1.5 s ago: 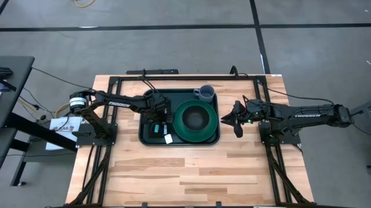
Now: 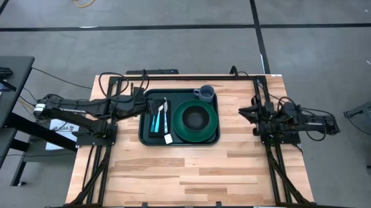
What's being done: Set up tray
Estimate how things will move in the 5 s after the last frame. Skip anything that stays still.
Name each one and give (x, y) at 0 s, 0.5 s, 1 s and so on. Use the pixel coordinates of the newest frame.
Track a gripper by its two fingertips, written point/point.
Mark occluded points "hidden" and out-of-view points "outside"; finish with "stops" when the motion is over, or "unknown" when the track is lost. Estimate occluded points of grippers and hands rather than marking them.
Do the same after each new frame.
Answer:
robot's left gripper: (165, 99)/(166, 99) (165, 99)/(166, 100) (166, 102)/(167, 102) (164, 110)/(165, 112) (143, 135)/(142, 137) (138, 138)/(136, 141) (137, 132)/(136, 135) (143, 130)/(142, 133) (142, 136)/(141, 139) stops
robot's right gripper: (238, 112)/(238, 110) (237, 116)/(237, 114) (232, 120)/(232, 118) stops

